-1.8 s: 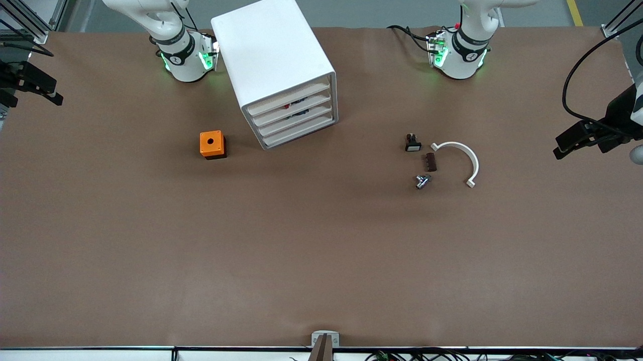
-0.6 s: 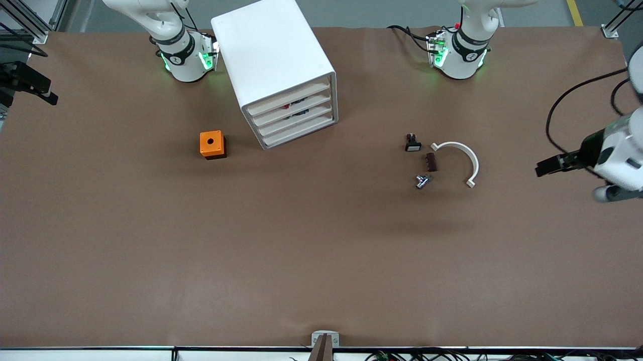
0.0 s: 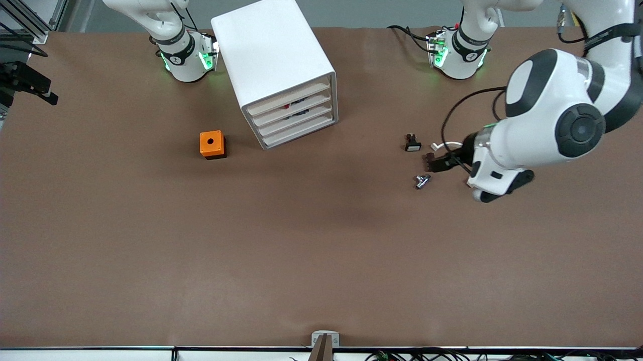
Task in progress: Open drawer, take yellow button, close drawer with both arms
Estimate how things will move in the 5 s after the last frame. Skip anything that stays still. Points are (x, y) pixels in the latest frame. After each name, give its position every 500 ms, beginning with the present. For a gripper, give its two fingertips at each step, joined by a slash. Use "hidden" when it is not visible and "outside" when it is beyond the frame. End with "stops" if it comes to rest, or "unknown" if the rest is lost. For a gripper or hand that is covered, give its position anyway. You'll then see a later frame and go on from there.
white cabinet drawer: (274, 63) (274, 63) (274, 63) (274, 63) (274, 63) (274, 63) (274, 63) (275, 65) (278, 72) (282, 82) (291, 106)
yellow push button with black body: hidden hidden hidden hidden hidden hidden hidden hidden hidden (297, 93) (306, 113)
robot's left gripper: (436, 164)/(466, 150) (374, 154)/(392, 125) (351, 130)/(355, 101) (342, 119)/(341, 102) (333, 117)/(333, 107) (322, 108)/(322, 98) (314, 97)/(313, 87) (311, 81)/(310, 76) (312, 79)/(312, 78) (319, 90)/(319, 89) (331, 116)/(331, 114)
robot's right gripper: (13, 102)/(55, 101) (14, 102)/(56, 101) (14, 102)/(56, 101) (14, 102)/(56, 101) (12, 102)/(54, 101) (10, 101)/(53, 100) (11, 101)/(54, 100) (11, 101)/(54, 100) (15, 102)/(57, 101) (34, 134)/(72, 133) (47, 148)/(81, 150)

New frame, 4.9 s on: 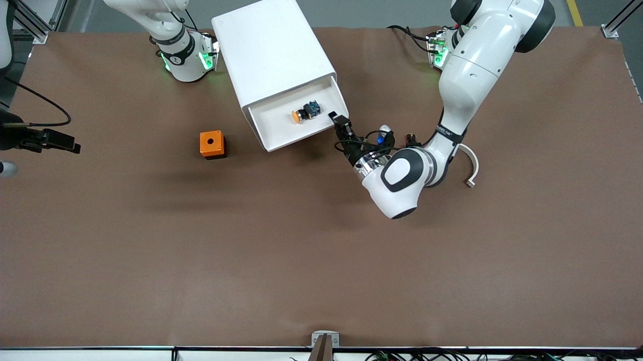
white cabinet drawer: (291, 105) (291, 107) (291, 107) (291, 107) (291, 107) (291, 107) (291, 107) (291, 107) (291, 105) (287, 95) (278, 72)
yellow push button with black body: (306, 112) (305, 114) (305, 114) (305, 114) (306, 115) (307, 116) (295, 115) (227, 140) (140, 184) (105, 214) (110, 230)
robot's left gripper: (331, 115)/(330, 112) (330, 120)/(330, 115) (329, 140)/(331, 118) (338, 163)/(352, 136) (337, 176)/(356, 151) (321, 189)/(344, 168) (324, 192)/(348, 173) (321, 187)/(346, 170) (303, 162)/(329, 148) (290, 139)/(318, 128) (283, 124)/(310, 114)
robot's right gripper: (43, 149)/(78, 149) (106, 135)/(138, 147) (197, 111)/(223, 134) (274, 104)/(292, 128) (299, 109)/(314, 132) (304, 112)/(314, 127) (303, 105)/(311, 115) (231, 134)/(243, 143) (128, 181)/(141, 185) (103, 213)/(115, 215) (108, 226)/(120, 227)

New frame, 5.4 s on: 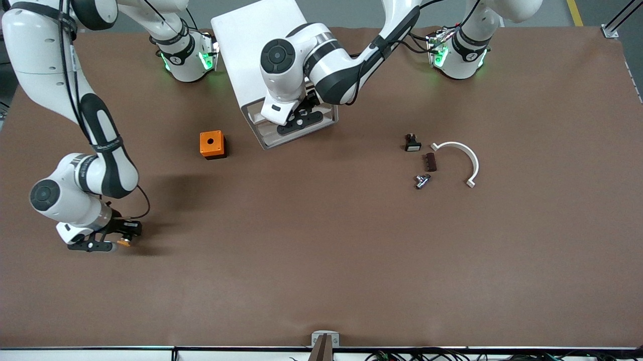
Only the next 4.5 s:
yellow push button with black body: (128, 235) (137, 235) (146, 235) stops
robot's left gripper: (281, 119)/(308, 109) (280, 116)/(306, 106) (298, 136)/(325, 123) (359, 170)/(388, 152) (456, 164)/(491, 150) (533, 151)/(573, 146) (570, 139)/(611, 140) (561, 151)/(600, 154) (559, 160)/(602, 164) (565, 156)/(612, 162)
robot's right gripper: (124, 232)/(136, 232) (138, 232)/(158, 232) (98, 209)/(129, 209) (51, 166)/(87, 166) (59, 154)/(95, 156) (54, 156)/(91, 158) (46, 141)/(84, 143) (41, 121)/(79, 123) (35, 120)/(75, 122) (26, 116)/(65, 118)

